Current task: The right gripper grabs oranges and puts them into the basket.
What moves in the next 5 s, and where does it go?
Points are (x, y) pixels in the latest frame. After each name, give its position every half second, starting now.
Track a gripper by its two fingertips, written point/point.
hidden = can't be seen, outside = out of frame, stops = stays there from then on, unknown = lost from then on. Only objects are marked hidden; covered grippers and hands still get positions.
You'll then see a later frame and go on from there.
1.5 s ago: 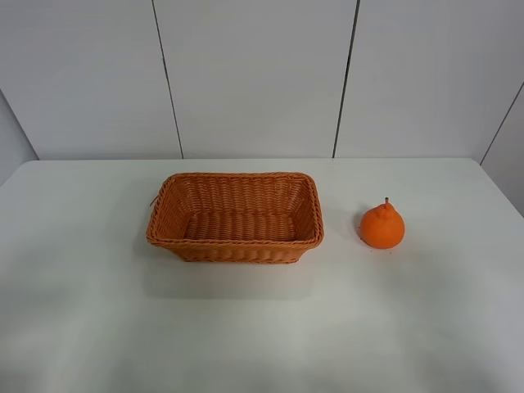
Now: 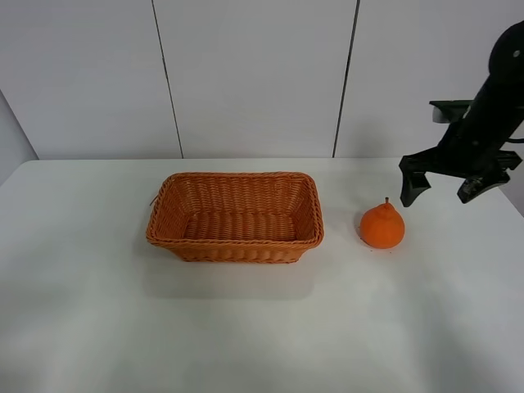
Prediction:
orange with a stem: (382, 226) (382, 226) (383, 227) (389, 212) (380, 160) (309, 152) (243, 187) (237, 207) (236, 211) (234, 215) (234, 215)
black robot gripper: (406, 205)/(463, 202) (380, 219)/(432, 215) (365, 228)/(402, 223) (383, 211)/(390, 204) (373, 160)/(380, 153) (302, 152)/(310, 145) (232, 190)/(241, 183) (235, 204)/(252, 197) (297, 168)/(328, 163) (359, 132)/(404, 129) (391, 150)/(445, 147)

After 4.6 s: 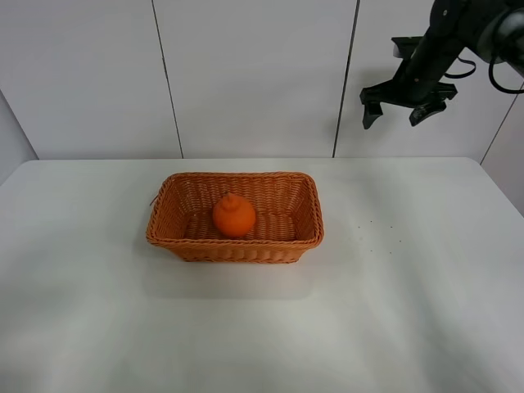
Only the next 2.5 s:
black robot gripper: (366, 128)/(413, 125) (394, 153)/(449, 150) (423, 178)/(486, 176) (478, 290)/(516, 295) outside outside

